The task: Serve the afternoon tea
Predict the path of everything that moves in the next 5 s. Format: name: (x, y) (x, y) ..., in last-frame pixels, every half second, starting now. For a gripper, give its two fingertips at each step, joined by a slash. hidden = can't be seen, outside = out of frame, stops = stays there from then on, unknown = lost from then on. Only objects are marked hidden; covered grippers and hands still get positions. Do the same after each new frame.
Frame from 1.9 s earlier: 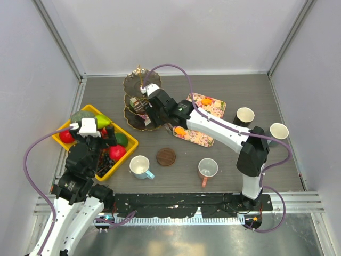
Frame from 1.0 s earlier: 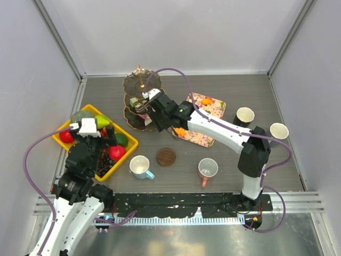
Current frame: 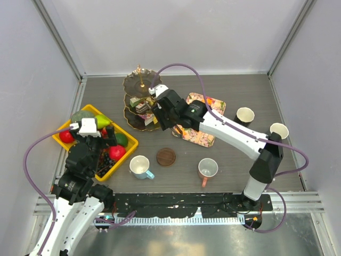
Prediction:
orange fish-shaped pastry: hidden hidden hidden hidden hidden (181, 62) (162, 69) (148, 78) (147, 81) stops
metal tongs: (163, 116) (179, 128) (197, 131) (205, 133) (202, 120) (196, 95) (177, 90) (164, 92) (171, 94) (199, 99) (211, 107)
robot's right gripper: (161, 123)/(169, 118) (178, 136)/(186, 130) (206, 144)/(215, 139) (203, 144)/(213, 140) (206, 145)/(213, 142) (197, 108)/(205, 104) (173, 92)/(179, 88) (162, 99)/(169, 94) (165, 99)/(173, 92) (199, 101)/(210, 96) (206, 119)/(217, 116)

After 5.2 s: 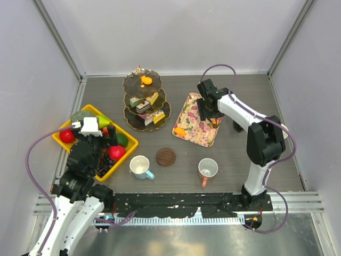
orange fish-shaped pastry: hidden hidden hidden (195, 88) (162, 73) (149, 86) (149, 90) stops
metal tongs: (210, 109) (210, 108) (210, 109) (204, 105) (178, 95) (166, 103) (165, 103) (178, 102) (207, 124) (198, 133) (198, 131)
robot's right gripper: (206, 120)/(217, 117) (206, 118)/(216, 116) (207, 120)/(215, 119) (203, 112)/(211, 109) (173, 98)/(181, 92) (164, 110)/(171, 103) (162, 110)/(172, 102) (176, 107)/(187, 99) (206, 135)/(216, 130) (197, 146)/(205, 141) (196, 143)/(204, 138)

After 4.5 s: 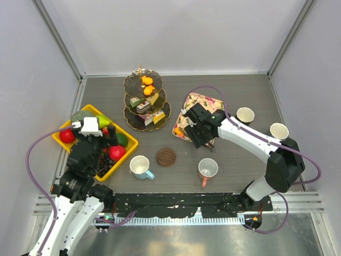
orange fish-shaped pastry: (180, 131) (180, 130) (180, 128) hidden hidden hidden hidden hidden hidden (131, 80) (130, 80)
metal tongs: (198, 133) (198, 131) (198, 130) (193, 131) (193, 134) (194, 131) (194, 128) (189, 124) (174, 114) (159, 104) (148, 101)
robot's right gripper: (197, 146)/(205, 141) (196, 143)/(204, 138) (198, 140)/(207, 136) (191, 144)/(200, 139) (195, 143)/(202, 140) (197, 140)/(206, 135) (197, 140)/(206, 135) (199, 136)/(206, 132) (181, 109)/(188, 104) (155, 105)/(161, 99) (150, 101)/(155, 95)

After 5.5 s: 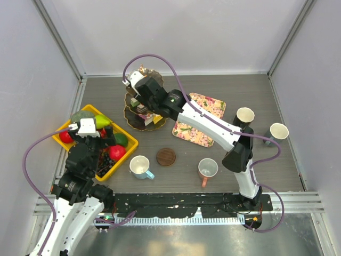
metal tongs: (147, 101) (147, 103) (162, 108) (213, 124) (217, 125) (218, 126) (218, 135) (214, 130) (213, 131) (212, 131) (200, 123)
robot's right gripper: (151, 100)/(158, 92) (147, 104)/(154, 94) (165, 113)/(173, 103) (211, 133)/(221, 128) (214, 136)/(224, 134) (215, 137)/(225, 135) (216, 143)/(223, 141) (210, 141)/(219, 138) (209, 142)/(219, 139) (212, 144)/(218, 141) (208, 127)/(213, 124)

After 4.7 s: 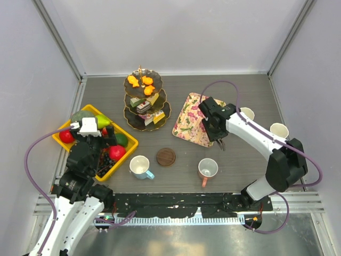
metal tongs: (213, 131) (189, 116) (165, 101) (158, 101) (156, 104) (165, 103) (194, 107) (208, 118) (204, 117) (201, 118) (200, 121)
robot's right gripper: (213, 140)/(219, 138) (196, 113)/(201, 109) (165, 105)/(170, 100) (159, 105)/(163, 99) (157, 108)/(163, 100) (156, 107)/(164, 98) (197, 107)/(207, 102) (204, 126)/(213, 126) (197, 128)/(209, 129) (193, 124)/(209, 124) (193, 124)/(209, 124)

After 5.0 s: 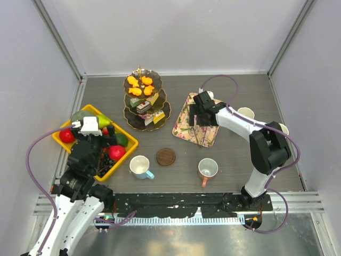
metal tongs: (200, 122) (200, 122) (202, 119) (206, 111) (210, 100) (214, 93) (217, 93) stops
floral tray: (199, 120) (199, 120) (201, 118) (204, 109) (209, 99) (213, 91) (215, 91) (217, 90) stops
robot's right gripper: (193, 124)/(209, 124) (172, 141)/(185, 136) (179, 146)/(191, 144) (188, 129)/(201, 130) (203, 113)/(215, 117) (200, 111)/(212, 114) (183, 113)/(194, 115) (201, 108)/(212, 111) (183, 118)/(195, 116) (170, 153)/(180, 148) (176, 149)/(180, 147)

